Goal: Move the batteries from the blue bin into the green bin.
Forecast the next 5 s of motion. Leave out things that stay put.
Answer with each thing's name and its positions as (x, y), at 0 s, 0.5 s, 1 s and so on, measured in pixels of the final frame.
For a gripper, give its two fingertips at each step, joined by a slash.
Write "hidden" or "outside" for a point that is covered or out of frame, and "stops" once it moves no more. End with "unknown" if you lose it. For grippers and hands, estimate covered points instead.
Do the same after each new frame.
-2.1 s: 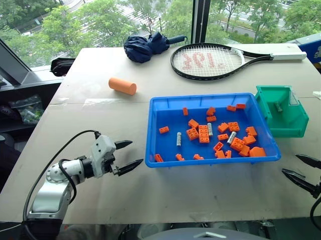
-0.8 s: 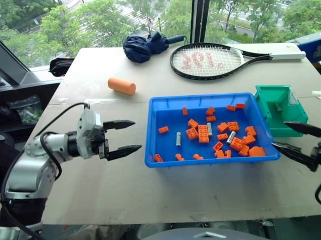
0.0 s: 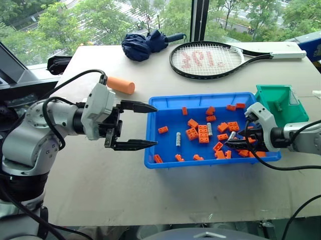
grey battery: (231, 137) (227, 136) (226, 134) (234, 127) (267, 101) (276, 117) hidden hidden hidden hidden hidden
left gripper: (157, 110)/(158, 143) (158, 110)/(158, 143) (157, 109)/(159, 142) (159, 106)/(161, 138) (162, 92)/(168, 122) (157, 99)/(161, 126) (142, 107)/(145, 133) (141, 109)/(144, 135) (141, 110)/(145, 135) (142, 108)/(146, 134) (144, 107)/(147, 133)
right gripper: (237, 133)/(224, 143) (224, 131)/(215, 143) (229, 134)/(225, 137) (237, 127)/(233, 131) (269, 98)/(266, 102) (268, 103)/(264, 108) (212, 117)/(201, 127) (209, 127)/(199, 134) (208, 125)/(204, 129) (209, 128)/(204, 131) (209, 129)/(204, 132)

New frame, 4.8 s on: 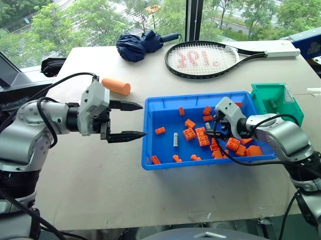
grey battery: (209, 129) (208, 130) (207, 128) (206, 127) (206, 125) (258, 97) (282, 116) (282, 118) (280, 119) (278, 118) (277, 117)
long orange brick: (202, 136) (203, 137) (201, 139) (199, 142) (197, 144) stops
square orange brick: (189, 134) (186, 135) (185, 135) (184, 135) (184, 134) (187, 134) (184, 134) (185, 134) (184, 134) (182, 134) (186, 136)
left gripper: (143, 107)/(147, 134) (144, 106)/(148, 132) (145, 106)/(149, 132) (146, 106)/(149, 132) (146, 106)/(150, 133) (154, 94)/(158, 122) (155, 94)/(159, 121) (139, 111)/(143, 136) (134, 115)/(138, 140) (135, 113)/(139, 138) (136, 110)/(140, 135)
right gripper: (209, 129)/(204, 132) (210, 129)/(205, 132) (210, 128)/(205, 132) (210, 127)/(206, 131) (210, 126)/(207, 130) (261, 97)/(258, 101) (271, 113)/(267, 117) (199, 125)/(192, 142) (174, 126)/(172, 149) (175, 128)/(176, 147) (178, 129)/(176, 144)

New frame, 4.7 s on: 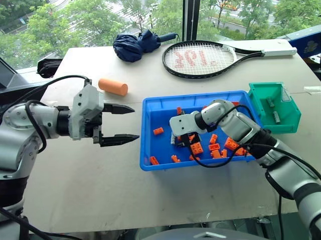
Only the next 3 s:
grey battery: (173, 138) (177, 136) (182, 135) (184, 133) (189, 129) (223, 101) (288, 93)
long orange brick: (195, 144) (199, 146) (203, 148) (204, 150) (208, 150) stops
square orange brick: (183, 134) (189, 138) (195, 141) (198, 142) (202, 139) stops
left gripper: (135, 111)/(140, 136) (136, 110)/(141, 135) (137, 109)/(141, 134) (137, 107)/(142, 133) (140, 106)/(144, 132) (148, 99)/(152, 126) (162, 82)/(167, 111)
right gripper: (176, 130)/(175, 145) (179, 129)/(177, 144) (181, 128)/(178, 144) (186, 128)/(182, 141) (187, 127)/(185, 132) (221, 101)/(219, 105) (286, 94)/(283, 97)

